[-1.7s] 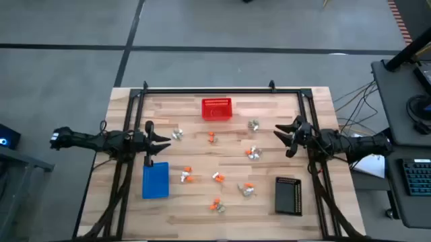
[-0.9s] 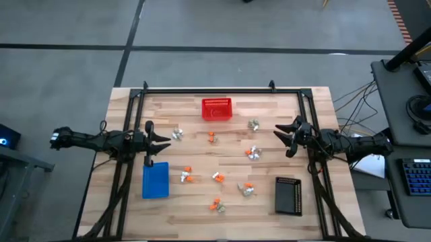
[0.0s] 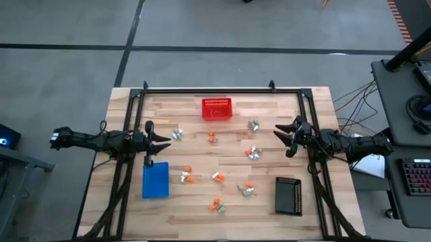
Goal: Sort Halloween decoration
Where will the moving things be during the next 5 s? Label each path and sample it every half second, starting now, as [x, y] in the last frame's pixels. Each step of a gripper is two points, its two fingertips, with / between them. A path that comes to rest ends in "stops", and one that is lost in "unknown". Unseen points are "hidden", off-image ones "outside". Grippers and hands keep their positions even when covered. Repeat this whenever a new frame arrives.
robot's left gripper: [171, 140]/[171, 144] [171, 140]/[171, 144] [168, 138]/[167, 141] [184, 140]/[183, 144] [203, 145]/[204, 148] [204, 135]/[206, 138] stops
robot's right gripper: [271, 133]/[273, 128] [271, 133]/[273, 128] [272, 132]/[273, 129] [272, 131]/[273, 128] [269, 133]/[270, 131] [260, 134]/[263, 133] [259, 134]/[262, 130] [253, 138]/[255, 131] [253, 132]/[256, 124] [252, 130]/[254, 123] [250, 129]/[252, 122]

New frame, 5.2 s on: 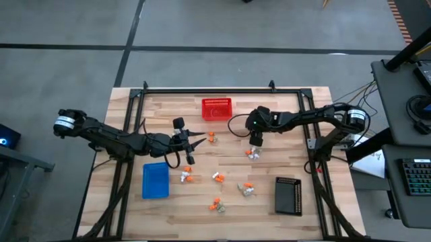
robot's right gripper: [250, 130]/[251, 123] [250, 129]/[251, 125] [249, 127]/[249, 127] [248, 126]/[248, 126] [240, 135]/[240, 133] [237, 142]/[239, 134] [237, 145]/[238, 138] [237, 143]/[237, 141] [239, 141]/[239, 139] [259, 165]/[259, 164] [290, 190]/[290, 190]

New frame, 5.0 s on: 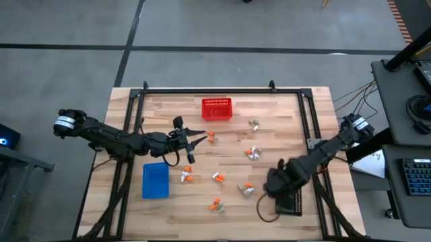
robot's left gripper: [206, 132]/[207, 135] [206, 132]/[207, 135] [206, 132]/[207, 135] [206, 132]/[207, 135] [206, 133]/[208, 136] [209, 145]/[209, 148] [205, 146]/[205, 150] [184, 137]/[185, 139] [184, 140]/[184, 143] [184, 127]/[183, 134] [181, 125]/[185, 130]
robot's right gripper: [290, 190]/[290, 190] [287, 189]/[287, 189] [283, 187]/[283, 187] [282, 188]/[283, 185] [260, 177]/[261, 174] [240, 163]/[240, 160] [236, 142]/[236, 140] stops

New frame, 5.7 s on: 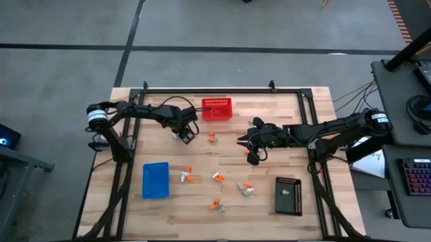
robot's left gripper: [181, 128]/[184, 132] [187, 132]/[187, 132] [185, 131]/[187, 133] [182, 129]/[186, 134] [180, 131]/[184, 136] [181, 132]/[185, 136] [182, 133]/[184, 136] [185, 134]/[185, 134] [190, 131]/[190, 131] [191, 132]/[191, 132] [184, 147]/[184, 147]

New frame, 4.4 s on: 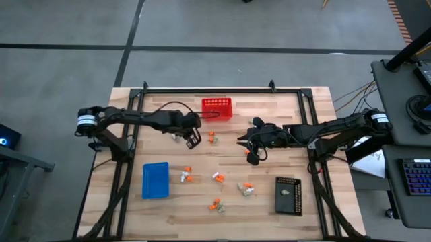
robot's left gripper: [191, 131]/[191, 131] [186, 141]/[186, 141] [158, 174]/[158, 174] [155, 179]/[155, 179] [155, 176]/[155, 176] [157, 173]/[157, 174] [156, 172]/[158, 175] [164, 170]/[165, 174] [183, 154]/[184, 158] [191, 138]/[192, 142] [195, 131]/[196, 135]
robot's right gripper: [237, 142]/[237, 140] [237, 142]/[237, 140] [237, 142]/[237, 140] [237, 142]/[237, 140] [237, 142]/[237, 140] [237, 142]/[237, 140] [237, 142]/[237, 140] [237, 142]/[237, 140] [233, 140]/[234, 138] [234, 129]/[235, 127] [240, 125]/[241, 124]

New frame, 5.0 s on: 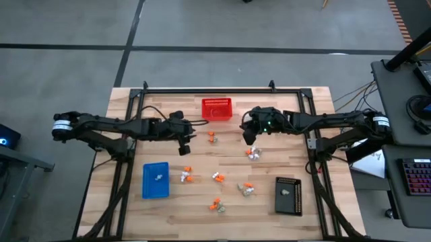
robot's left gripper: [196, 131]/[197, 135] [201, 124]/[202, 128] [201, 124]/[202, 128] [201, 124]/[202, 128] [201, 124]/[202, 128] [201, 124]/[202, 128] [201, 124]/[202, 128] [197, 117]/[199, 121] [197, 116]/[199, 120] [188, 111]/[190, 114] [186, 112]/[188, 115]
robot's right gripper: [240, 127]/[241, 125] [239, 136]/[240, 135] [246, 145]/[247, 144] [247, 153]/[248, 151] [246, 154]/[249, 148] [244, 154]/[247, 148] [245, 155]/[247, 150] [245, 152]/[245, 152] [240, 148]/[240, 148] [216, 125]/[216, 125] [208, 100]/[208, 99]

